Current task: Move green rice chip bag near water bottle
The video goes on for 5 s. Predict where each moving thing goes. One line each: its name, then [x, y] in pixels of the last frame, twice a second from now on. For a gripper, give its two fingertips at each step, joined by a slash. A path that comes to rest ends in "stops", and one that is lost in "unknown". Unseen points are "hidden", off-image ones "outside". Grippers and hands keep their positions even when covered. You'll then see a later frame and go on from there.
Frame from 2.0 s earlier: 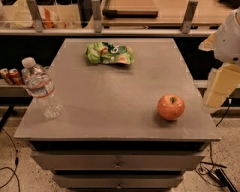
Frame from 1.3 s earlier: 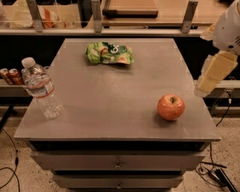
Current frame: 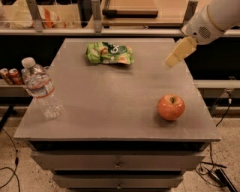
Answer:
robot gripper: [164, 67]/[167, 59] [144, 61]/[149, 52] [129, 60]/[134, 50] [118, 61]/[122, 50] [106, 61]/[109, 50] [109, 61]/[112, 50] [114, 60]/[116, 49] [121, 55]/[120, 50] [124, 52]/[122, 49] [124, 50]/[123, 47] [123, 46]/[123, 44]

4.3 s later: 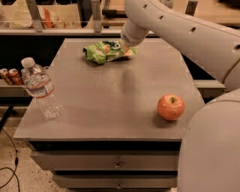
green rice chip bag: [109, 52] [109, 52] [109, 52] [109, 52] [109, 52] [109, 52] [109, 52] [108, 52] [106, 51] [110, 50] [113, 48]
robot gripper: [124, 51]/[123, 48] [124, 47]/[123, 45] [117, 50]/[118, 44] [110, 56]/[113, 46] [108, 58]/[111, 47] [106, 61]/[109, 48] [105, 63]/[108, 49] [106, 63]/[108, 51] [108, 59]/[109, 52] [112, 56]/[113, 50] [116, 53]/[117, 48]

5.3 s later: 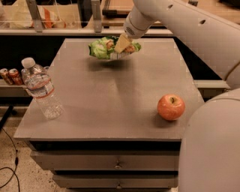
green rice chip bag: [114, 47] [118, 46] [118, 48] [120, 54] [119, 60] [112, 63] [105, 65] [99, 69] [95, 72] [91, 74] [90, 76]
robot gripper: [117, 52]/[118, 47] [121, 49]/[121, 43] [120, 49]/[120, 43] [122, 54]/[121, 47] [122, 57]/[121, 50] [116, 59]/[115, 52] [110, 61]/[109, 55] [105, 65]/[105, 58] [101, 67]/[101, 61] [98, 70]/[98, 63] [96, 72]/[96, 66]

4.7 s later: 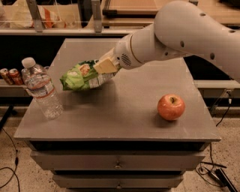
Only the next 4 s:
green rice chip bag: [90, 75] [89, 77] [89, 78] [90, 79] [91, 80] [92, 81] stops
robot gripper: [96, 71]/[96, 64] [96, 73]/[96, 66] [96, 75]/[96, 68] [97, 76]/[97, 68] [95, 80]/[97, 68] [93, 84]/[96, 68] [90, 88]/[96, 68] [99, 88]/[104, 68] [111, 88]/[114, 68]

